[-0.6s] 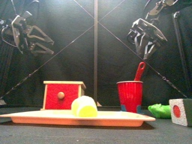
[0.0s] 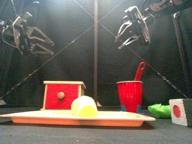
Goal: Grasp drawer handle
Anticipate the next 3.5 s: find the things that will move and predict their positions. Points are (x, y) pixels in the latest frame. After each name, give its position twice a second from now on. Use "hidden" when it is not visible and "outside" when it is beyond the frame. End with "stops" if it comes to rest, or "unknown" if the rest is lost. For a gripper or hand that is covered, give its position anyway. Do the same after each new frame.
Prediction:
robot's left gripper: (45, 46) (44, 54) (41, 59) (46, 67) (51, 79) (52, 81) (54, 84) (56, 87)
robot's right gripper: (120, 37) (111, 33) (98, 48) (85, 64) (82, 72) (84, 79) stops

